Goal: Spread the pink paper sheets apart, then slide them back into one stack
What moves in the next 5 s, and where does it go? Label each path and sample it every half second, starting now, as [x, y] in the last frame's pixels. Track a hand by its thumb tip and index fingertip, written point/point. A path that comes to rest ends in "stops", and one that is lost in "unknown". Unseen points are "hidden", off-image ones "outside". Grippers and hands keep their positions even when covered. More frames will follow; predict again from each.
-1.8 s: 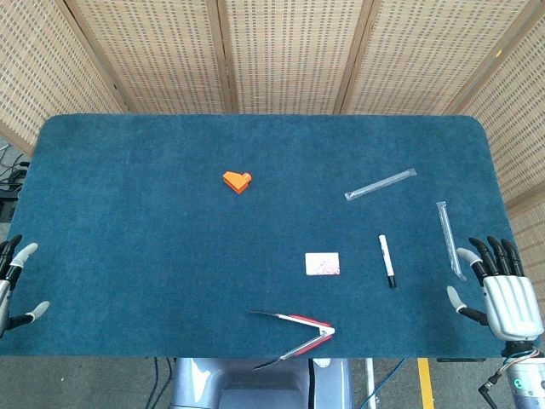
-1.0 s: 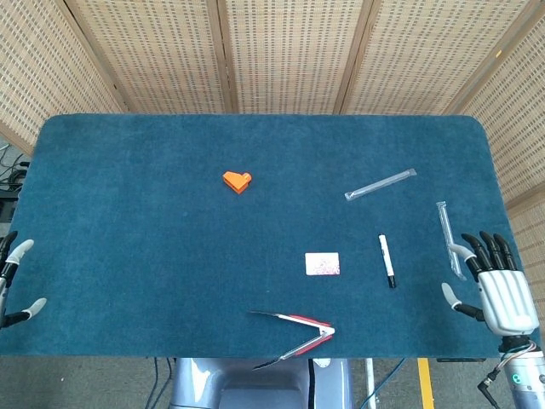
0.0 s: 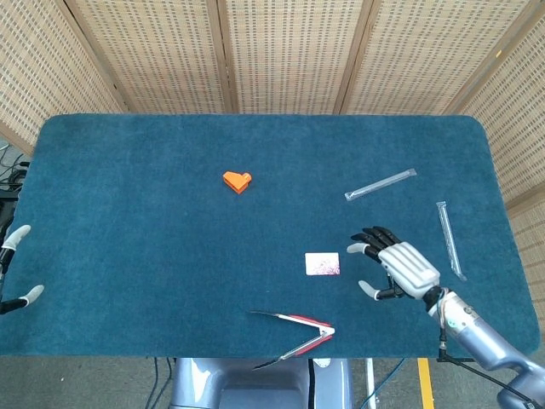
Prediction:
pink patterned paper sheet: [322, 263] [322, 263] [322, 263] [322, 263] [322, 261] [324, 251] [325, 245] [325, 245] [326, 243] stops
left robot hand: [43, 287]/[30, 227] [43, 281]/[31, 222] [39, 284]/[26, 224] [37, 285]/[23, 225] [34, 286]/[19, 226] [29, 287]/[13, 228] [26, 288]/[9, 228] [28, 289]/[11, 230] [27, 290]/[10, 230] stops
right robot hand: [359, 282]/[347, 250] [333, 289]/[317, 260] [336, 293]/[319, 263] [340, 294]/[323, 264] [342, 290]/[325, 263] [344, 279]/[328, 255] [346, 266]/[331, 243] [345, 273]/[329, 249] [346, 272]/[330, 249] [347, 257]/[332, 234] [347, 266]/[332, 243]

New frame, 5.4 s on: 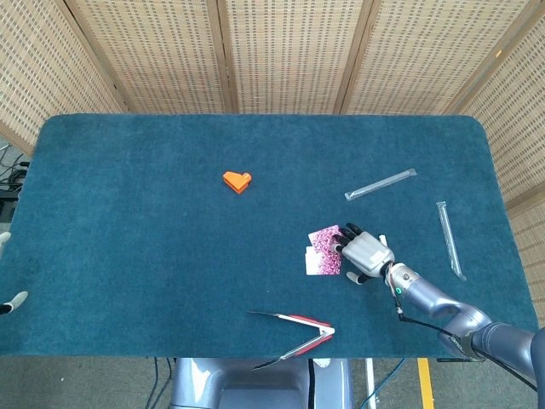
pink patterned paper sheet: [323, 257] [323, 257] [323, 257] [323, 257] [322, 257] [314, 258] [300, 260] [300, 260] [300, 259] [290, 260] [285, 261]
right robot hand: [347, 273]/[332, 250] [347, 267]/[332, 244] [344, 261]/[329, 238] [341, 272]/[325, 248] [341, 288]/[324, 264] [334, 289]/[317, 266] [319, 290]/[301, 267] [313, 286]/[295, 262] [324, 288]/[307, 264] [315, 287]/[297, 264] [309, 283]/[290, 259]

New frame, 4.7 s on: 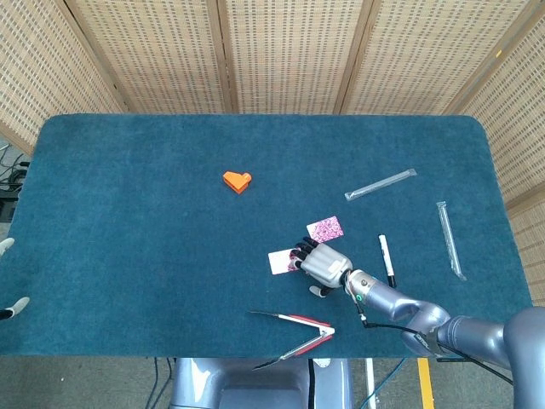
left robot hand: [28, 298]/[13, 239] [27, 299]/[12, 240] [32, 297]/[17, 238] [35, 297]/[22, 237] [33, 298]/[20, 238] [29, 299]/[15, 239] [25, 299]/[11, 240] [23, 300]/[7, 241] [21, 300]/[4, 241] stops
right robot hand: [311, 288]/[293, 265] [307, 279]/[289, 256] [323, 282]/[308, 248] [330, 279]/[319, 242] [331, 279]/[320, 243] [332, 278]/[322, 243] [333, 277]/[323, 243] [331, 273]/[323, 238] [329, 270]/[320, 238] [325, 273]/[317, 244] [324, 273]/[317, 244]

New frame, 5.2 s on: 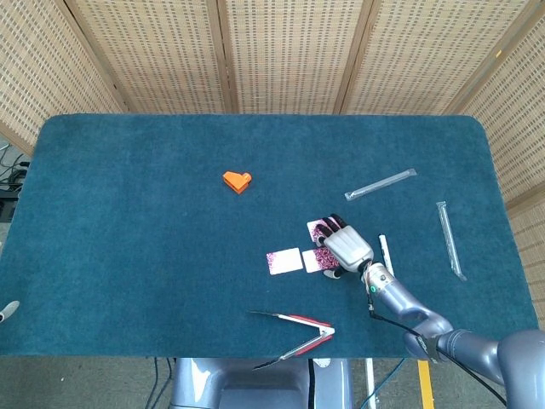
pink patterned paper sheet: [320, 259] [320, 259] [320, 259] [320, 259] [320, 259] [321, 259] [318, 257] [315, 247] [319, 235] [322, 230] [325, 229]
left robot hand: [19, 302]/[1, 243] [19, 302]/[1, 243] [18, 302]/[0, 244] [17, 303]/[0, 244] [17, 303]/[0, 244] [16, 304]/[0, 245] [14, 304]/[0, 245] [13, 305]/[0, 246] stops
right robot hand: [324, 272]/[317, 244] [325, 273]/[317, 245] [324, 272]/[317, 245] [324, 271]/[317, 245] [323, 271]/[317, 245] [323, 270]/[318, 245] [322, 268]/[317, 242] [319, 259]/[315, 233] [322, 247]/[317, 221] [325, 241]/[320, 216] [328, 239]/[323, 213]

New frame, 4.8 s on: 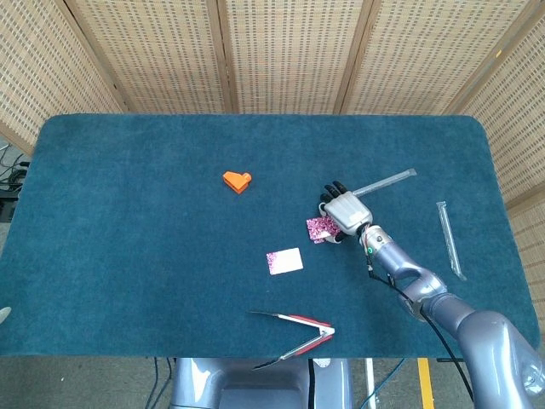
left robot hand: [10, 308]/[0, 250] [11, 308]/[0, 249] [15, 306]/[0, 247] [17, 305]/[0, 246] [27, 305]/[14, 245] [32, 307]/[20, 247] [31, 309]/[19, 248] [30, 309]/[17, 249] [28, 309]/[16, 249] [26, 310]/[13, 249] [24, 310]/[10, 250]
right robot hand: [326, 239]/[322, 214] [331, 240]/[324, 212] [325, 252]/[313, 219] [311, 268]/[296, 233] [303, 270]/[289, 236] [301, 272]/[287, 238] [301, 269]/[287, 234] [300, 265]/[286, 230] [298, 271]/[282, 238] [295, 272]/[282, 242] [293, 272]/[283, 245]

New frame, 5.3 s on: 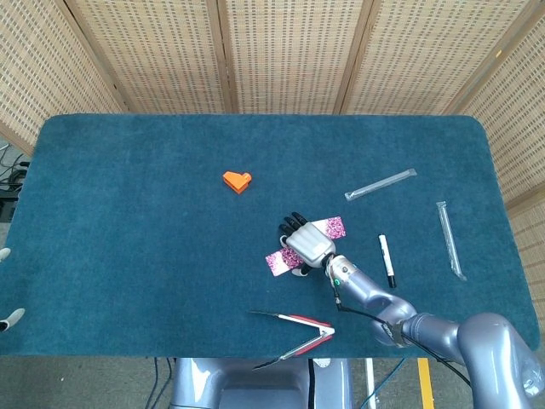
pink patterned paper sheet: [284, 260] [284, 260] [284, 260] [284, 260] [285, 259] [287, 258] [293, 246] [309, 228] [324, 226] [329, 228] [330, 229]
right robot hand: [293, 272]/[283, 245] [292, 270]/[283, 244] [291, 270]/[283, 244] [293, 269]/[284, 244] [294, 268]/[286, 243] [296, 266]/[289, 242] [302, 255]/[296, 231] [317, 238]/[313, 213] [332, 236]/[329, 212] [338, 235]/[331, 204] [341, 233]/[328, 193]

